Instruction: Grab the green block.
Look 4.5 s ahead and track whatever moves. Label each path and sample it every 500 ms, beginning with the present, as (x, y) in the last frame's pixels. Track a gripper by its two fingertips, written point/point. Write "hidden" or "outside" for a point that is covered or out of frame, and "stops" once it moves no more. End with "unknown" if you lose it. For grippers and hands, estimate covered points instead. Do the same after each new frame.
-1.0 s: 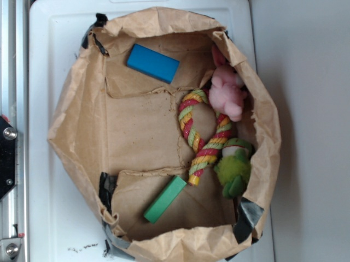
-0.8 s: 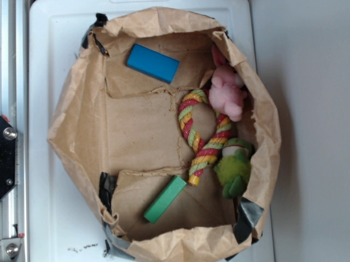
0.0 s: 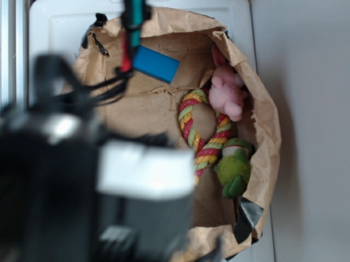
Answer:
green block: hidden (165, 199) (165, 199) hidden hidden hidden hidden (131, 105) (129, 63) (153, 116)
robot gripper: (159, 259)/(137, 213) (179, 189)/(141, 126) (178, 188)/(170, 117) (180, 207)/(172, 143) (183, 227)/(175, 169) (165, 213)/(164, 185) (148, 210)/(149, 188) (126, 119)/(123, 93) (115, 79)/(112, 49) (142, 131)/(142, 101)

